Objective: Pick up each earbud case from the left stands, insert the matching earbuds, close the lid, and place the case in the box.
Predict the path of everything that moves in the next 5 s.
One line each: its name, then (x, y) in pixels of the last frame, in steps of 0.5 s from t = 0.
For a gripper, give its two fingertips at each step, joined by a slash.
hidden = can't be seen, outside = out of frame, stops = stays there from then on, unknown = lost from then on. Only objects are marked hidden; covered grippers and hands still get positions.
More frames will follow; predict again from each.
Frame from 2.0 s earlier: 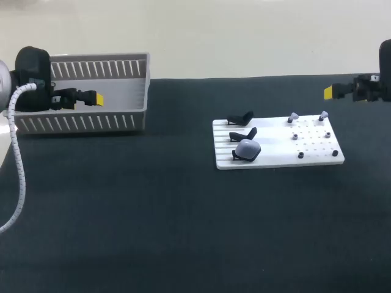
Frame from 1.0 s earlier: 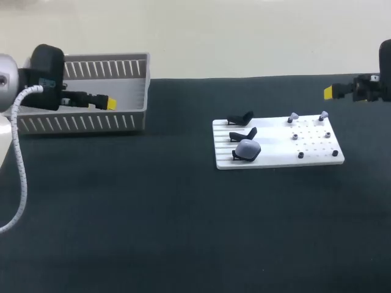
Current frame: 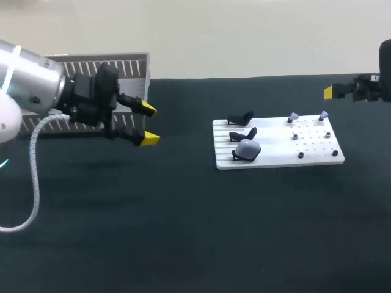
robot's left gripper: (153, 114)/(157, 141) (171, 116)/(171, 142) (172, 118)/(172, 143) (199, 125)/(198, 151) (213, 136)/(213, 162) (221, 139)/(220, 164) (229, 144)/(228, 161) (232, 147)/(232, 162) (237, 146)/(236, 159) (239, 146)/(238, 158) (242, 146)/(241, 158)

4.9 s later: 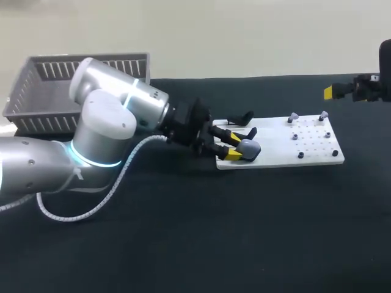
lavender earbud case: (247, 149) (247, 149) (248, 149) (249, 147) (250, 141) (249, 137) stops
robot's left gripper: (241, 146)/(240, 158) (243, 146)/(242, 158) (247, 146)/(245, 157) (249, 148)/(247, 156) (252, 142)/(250, 151) (250, 136)/(248, 146) stops

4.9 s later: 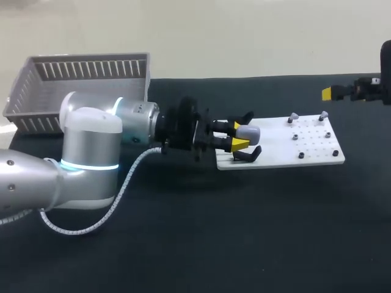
robot's right gripper: (325, 96)/(351, 97) (313, 115)/(338, 112) (285, 132)/(312, 125) (267, 140)/(297, 134) (256, 143)/(287, 139) (251, 144)/(283, 140) (251, 142)/(284, 138) (250, 139)/(284, 136) (253, 129)/(288, 125) (288, 111)/(330, 100) (317, 106)/(355, 91)

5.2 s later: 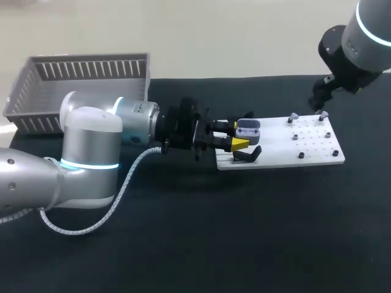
lavender earbud: (324, 115) (324, 115) (324, 115) (324, 115) (324, 115) hidden hidden hidden hidden hidden (312, 120)
robot's right gripper: (318, 109)/(352, 92) (315, 116)/(342, 100) (317, 117)/(336, 105) (321, 117)/(333, 109) (319, 120)/(331, 112) (320, 120)/(331, 113) (321, 119)/(331, 113) (321, 119)/(329, 114) (322, 118)/(326, 115) (323, 113)/(328, 110) (309, 121)/(316, 118)

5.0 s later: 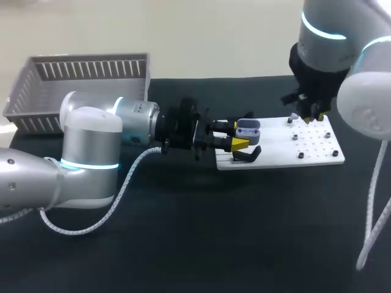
lavender earbud: (312, 120) (304, 128) (295, 129) (273, 127) (259, 127) (255, 124) (250, 128) (249, 128) (250, 127) stops
robot's right gripper: (309, 121)/(316, 118) (298, 132)/(306, 130) (297, 132)/(306, 130) (268, 126)/(276, 128) (254, 128)/(262, 130) (254, 126)/(262, 129) (249, 127)/(256, 131) (246, 125)/(253, 129) (248, 125)/(255, 129) (248, 125)/(255, 128) (251, 126)/(258, 130)

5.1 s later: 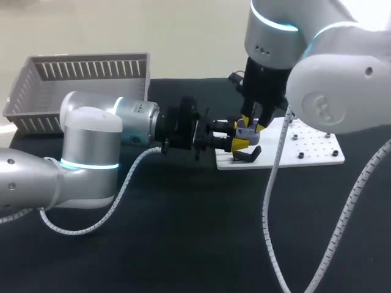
robot's right gripper: (251, 126)/(258, 130) (242, 121)/(260, 132) (260, 93)/(302, 113) (293, 92)/(333, 107) (290, 92)/(327, 101) (287, 104)/(319, 111) (291, 113)/(307, 117) (288, 116)/(303, 119) stops

